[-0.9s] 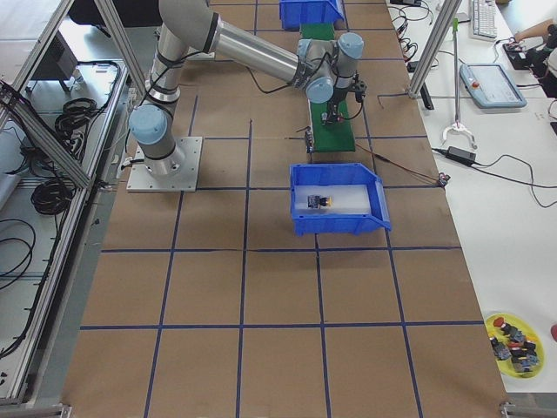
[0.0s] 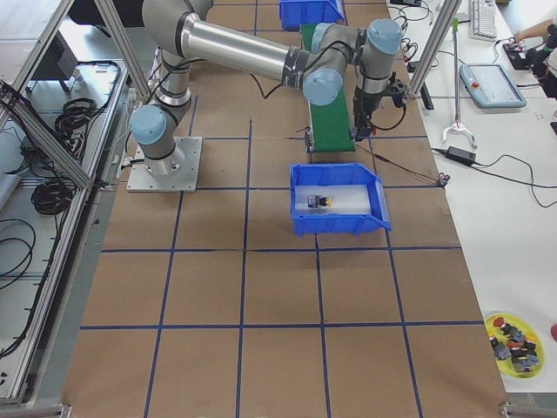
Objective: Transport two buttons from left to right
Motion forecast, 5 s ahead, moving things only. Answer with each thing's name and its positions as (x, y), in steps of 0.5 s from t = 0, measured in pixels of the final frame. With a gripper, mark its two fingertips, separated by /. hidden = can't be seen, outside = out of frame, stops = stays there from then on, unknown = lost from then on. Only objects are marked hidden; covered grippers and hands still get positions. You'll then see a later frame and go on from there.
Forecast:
red-capped push button: (363, 132) (362, 175) (359, 184) (357, 193) (355, 199) stops
robot's right gripper: (357, 132)/(359, 141) (359, 176)/(362, 186) (357, 196)/(359, 206) (351, 198)/(353, 207) (355, 186)/(359, 207) (371, 141)/(378, 162) (352, 70)/(360, 87) (317, 48)/(322, 65) (293, 46)/(296, 63) (288, 46)/(289, 63) (289, 46)/(290, 64)

